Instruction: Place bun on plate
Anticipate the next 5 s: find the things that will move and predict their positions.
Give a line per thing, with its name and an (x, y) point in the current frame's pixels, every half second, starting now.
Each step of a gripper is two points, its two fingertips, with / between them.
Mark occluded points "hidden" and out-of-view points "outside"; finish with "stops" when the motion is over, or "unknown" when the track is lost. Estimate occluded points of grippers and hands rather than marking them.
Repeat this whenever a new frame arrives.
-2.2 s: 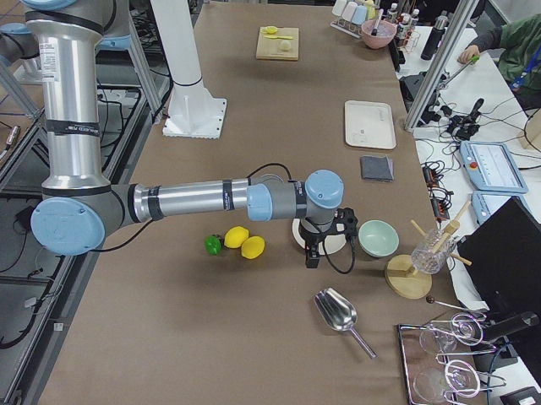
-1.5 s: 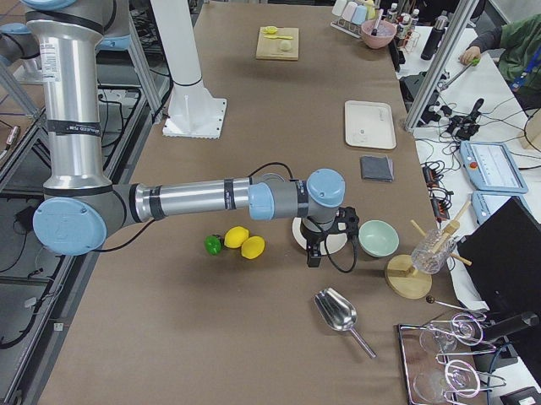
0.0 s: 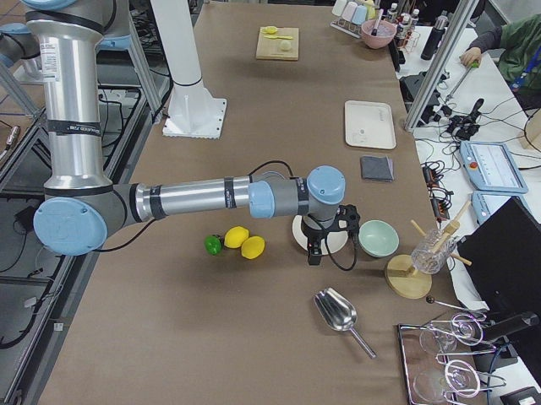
round cream plate: (320, 234) (320, 234) (320, 234) (320, 234) (320, 234) (320, 234) (320, 227) (320, 205) (321, 182) (317, 153) (308, 126)
robot's left gripper: outside outside outside outside outside outside outside outside outside outside outside/(304, 1)
robot's right gripper: (310, 233)/(311, 260) (310, 233)/(312, 260) (317, 237)/(319, 265) (323, 239)/(324, 264) (318, 236)/(318, 259) (313, 238)/(313, 261) (312, 243)/(312, 259) (314, 245)/(314, 247) (319, 217)/(319, 218) (315, 170)/(315, 171) (303, 141)/(303, 142)

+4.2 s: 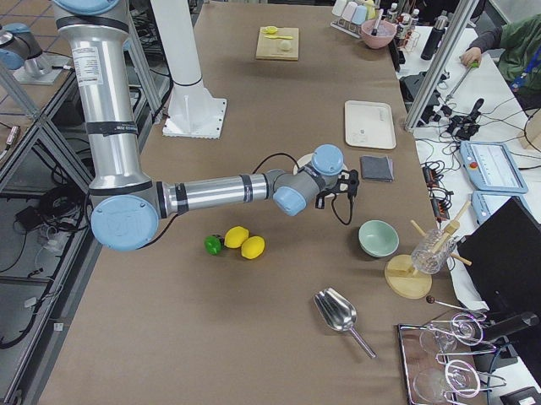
round cream plate: (321, 172) (314, 138) (304, 119) (293, 114) (288, 114) (285, 116) stops
robot's left gripper: outside outside (307, 0)/(305, 6) (305, 13)/(302, 20) (301, 21)/(298, 28) (299, 26)/(295, 33) (294, 31)/(290, 39) (291, 32)/(287, 40) (287, 34)/(282, 42) (284, 40)/(279, 47) (283, 42)/(279, 48)
robot's right gripper: (320, 197)/(320, 198) (311, 155)/(311, 156) (298, 133)/(298, 134) (288, 126)/(288, 127) (283, 128)/(283, 129) (279, 129)/(279, 130) (277, 130)/(277, 131) (278, 126)/(276, 135) (288, 113)/(283, 130) (297, 113)/(292, 131) (301, 119)/(296, 137)

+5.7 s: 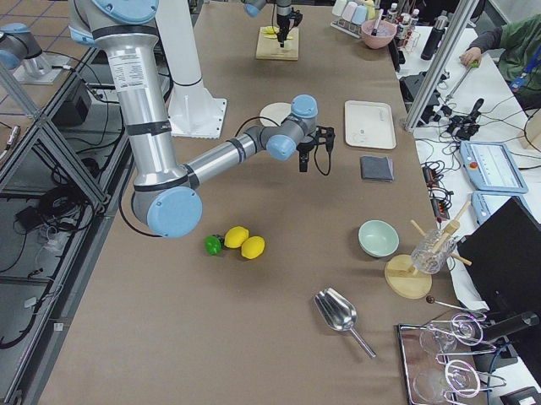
pale yellow bun: (286, 46) (288, 45) (300, 47) (313, 49) (309, 64) (288, 87) (275, 104) (274, 110) (275, 112) stops
robot's left gripper: (283, 45)/(281, 49) (284, 46)/(282, 48) (293, 43)/(292, 45) (310, 48)/(309, 50) (307, 63)/(307, 66) (281, 91)/(281, 94) (269, 106)/(268, 109) (272, 111)/(271, 114) (272, 112)/(272, 116) (274, 107)/(273, 117) (290, 80)/(289, 89)
robot's right gripper: (305, 152)/(304, 171) (304, 187)/(306, 208) (295, 234)/(300, 258) (287, 267)/(291, 296) (294, 264)/(296, 295) (308, 248)/(310, 279) (307, 247)/(308, 277) (300, 245)/(301, 276) stops

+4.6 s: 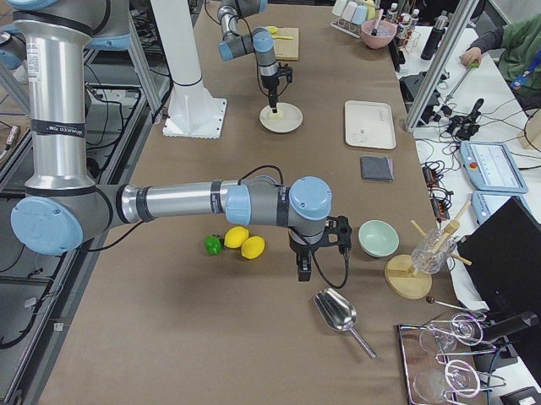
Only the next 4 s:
robot's left gripper: (276, 103)/(275, 114) (297, 70)/(296, 80) (319, 35)/(319, 46) (326, 13)/(325, 24) outside outside stops
robot's right gripper: (301, 244)/(302, 275) (301, 244)/(303, 274) (303, 242)/(302, 272) (296, 252)/(293, 282) (296, 252)/(293, 282) (298, 249)/(295, 279) stops

